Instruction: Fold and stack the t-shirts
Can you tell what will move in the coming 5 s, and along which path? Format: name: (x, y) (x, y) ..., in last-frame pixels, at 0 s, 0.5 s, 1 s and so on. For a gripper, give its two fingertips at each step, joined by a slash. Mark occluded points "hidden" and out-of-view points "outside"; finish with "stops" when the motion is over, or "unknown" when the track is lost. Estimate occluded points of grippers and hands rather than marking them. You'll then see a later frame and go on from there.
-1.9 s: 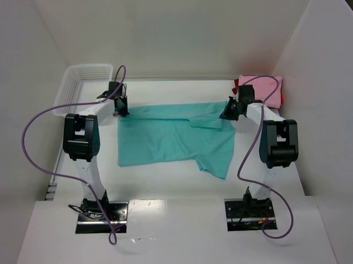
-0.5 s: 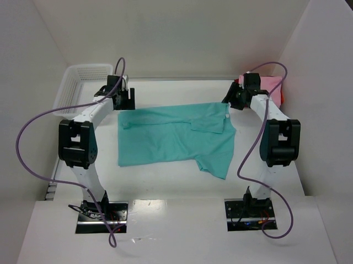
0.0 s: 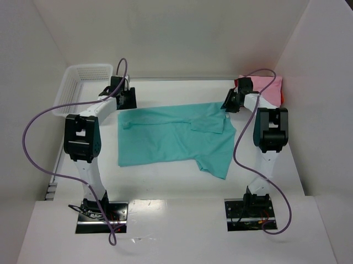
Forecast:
robot's left gripper: (125, 107)/(136, 106) (127, 109)/(135, 108) (121, 116)/(130, 114) (120, 118)/(127, 116) (121, 116)/(122, 115) (120, 109)/(120, 109) (117, 110)/(126, 108) (120, 107)/(128, 106) (120, 110)/(125, 109) (123, 109)/(123, 109) (123, 109)/(123, 109)
robot's right gripper: (222, 108)/(226, 110) (221, 99)/(226, 101) (221, 100)/(225, 102) (222, 100)/(224, 101) (224, 101)/(224, 101) (227, 100)/(227, 100) (226, 97)/(228, 98) (225, 97)/(230, 99) (225, 101)/(228, 102) (226, 103)/(226, 103) (228, 103)/(228, 103)

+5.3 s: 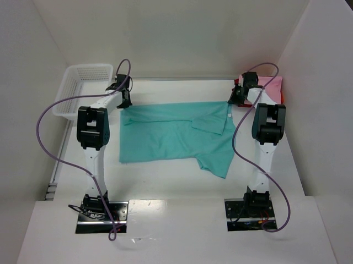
robot's left gripper: (124, 107)/(124, 107) (126, 103)/(126, 103) (127, 99)/(127, 99) (118, 94)/(133, 93) (119, 107)/(134, 104) (124, 119)/(135, 116) (125, 113)/(132, 112) (126, 112)/(127, 112) (125, 114)/(125, 114) (122, 115)/(128, 114) (119, 104)/(131, 102)
robot's right gripper: (229, 102)/(229, 102) (229, 99)/(229, 99) (229, 98)/(229, 98) (225, 88)/(236, 93) (227, 98)/(239, 104) (221, 114)/(230, 119) (220, 119)/(227, 123) (223, 122)/(223, 122) (227, 121)/(227, 121) (229, 121)/(229, 121) (229, 100)/(233, 102)

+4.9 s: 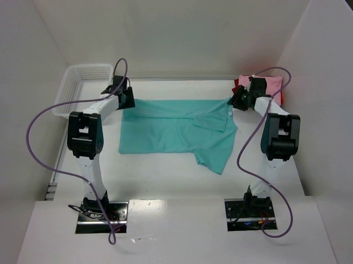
robot's left gripper: (119, 108)/(131, 106) (132, 95)/(134, 94) (134, 103)/(135, 103) (132, 104)/(132, 104) (125, 106)/(133, 104) (126, 106)/(129, 106) (125, 107)/(125, 107) (122, 108)/(126, 107) (120, 99)/(131, 96) (127, 111)/(137, 108) (128, 113)/(137, 111)
robot's right gripper: (228, 103)/(233, 106) (226, 100)/(226, 100) (228, 102)/(228, 102) (231, 104)/(231, 104) (229, 103)/(232, 104) (230, 104)/(231, 105) (231, 105)/(231, 105) (231, 105)/(231, 105) (228, 103)/(233, 105) (228, 113)/(232, 115) (227, 113)/(231, 116)

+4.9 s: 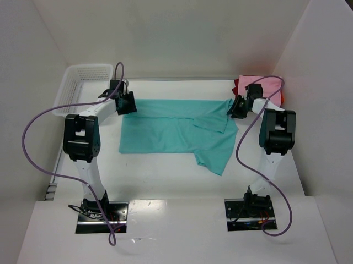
robot's left gripper: (128, 113)/(137, 111) (128, 114)/(137, 112) (128, 114)/(137, 112) (128, 114)/(137, 112) (128, 114)/(137, 112) (128, 114)/(136, 112) (128, 114)/(136, 112) (128, 112)/(136, 111) (131, 102)/(141, 100) (143, 100)/(152, 100) (136, 103)/(146, 103)
robot's right gripper: (227, 114)/(231, 116) (228, 105)/(233, 108) (226, 115)/(230, 118) (225, 118)/(229, 120) (226, 119)/(226, 119) (227, 123)/(227, 123) (230, 122)/(230, 122) (229, 129)/(229, 129) (229, 115)/(233, 117) (224, 110)/(228, 112) (218, 107)/(222, 108)

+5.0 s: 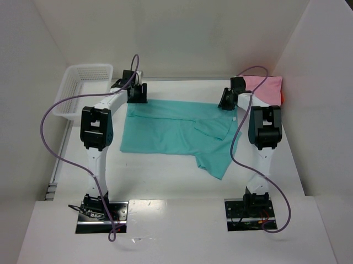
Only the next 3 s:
robot's left gripper: (137, 102)/(147, 102) (133, 105)/(144, 104) (128, 106)/(139, 105) (125, 105)/(138, 103) (122, 104)/(139, 102) (120, 132)/(136, 127) (119, 137)/(135, 131)
robot's right gripper: (218, 107)/(222, 108) (214, 102)/(217, 103) (207, 99)/(210, 100) (205, 97)/(214, 100) (219, 97)/(235, 103) (222, 131)/(236, 142) (224, 142)/(235, 157)

